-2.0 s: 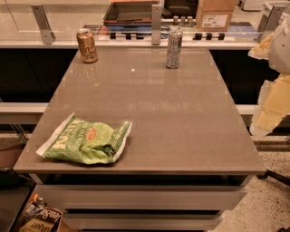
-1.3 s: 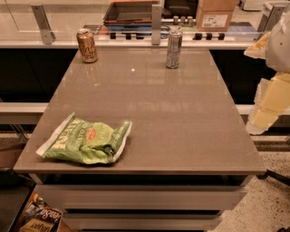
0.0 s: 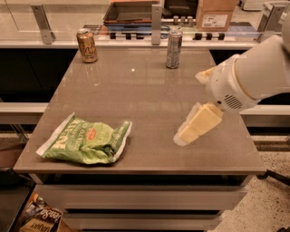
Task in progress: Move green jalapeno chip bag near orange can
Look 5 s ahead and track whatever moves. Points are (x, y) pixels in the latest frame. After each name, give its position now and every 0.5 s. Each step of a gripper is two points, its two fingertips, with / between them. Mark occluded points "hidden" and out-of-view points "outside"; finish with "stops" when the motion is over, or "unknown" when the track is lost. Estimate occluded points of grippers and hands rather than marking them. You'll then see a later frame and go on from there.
green jalapeno chip bag: (85, 140) (85, 140) (85, 140) (85, 140) (85, 140) (85, 140) (85, 140) (85, 140) (85, 140) (86, 134) (86, 130)
robot gripper: (178, 142)/(196, 76) (167, 146)/(186, 82) (164, 146)/(183, 82) (148, 153)/(165, 90) (132, 160)/(149, 99) (120, 165)/(136, 103) (107, 170)/(122, 108) (100, 170)/(116, 108) (95, 170)/(112, 109) (93, 159)/(105, 118) (92, 151)/(102, 120)

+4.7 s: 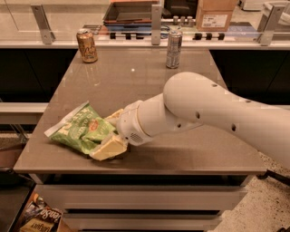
green jalapeno chip bag: (87, 131) (86, 130) (85, 128) (86, 122) (92, 107) (100, 92) (107, 77) (116, 63) (121, 56) (118, 53) (121, 52)
robot gripper: (92, 155)/(102, 121) (92, 149)/(102, 120) (93, 143)/(101, 120) (95, 133)/(102, 114) (100, 116)/(108, 98) (107, 101)/(115, 84) (114, 86)/(122, 69) (120, 72)/(129, 57) (122, 62)/(130, 50) (118, 59)/(126, 48) (121, 58)/(127, 47)

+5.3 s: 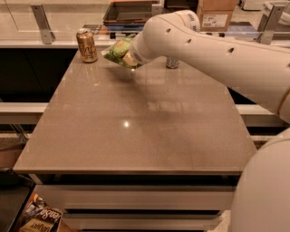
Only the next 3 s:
green jalapeno chip bag: (123, 52) (123, 51) (121, 52) (118, 53) (117, 56) (115, 59) (115, 60)
robot gripper: (123, 58)/(130, 48) (123, 58)/(129, 47) (121, 58)/(127, 48) (118, 58)/(124, 48) (116, 61)/(122, 48) (113, 67)/(117, 48) (109, 75)/(113, 48)

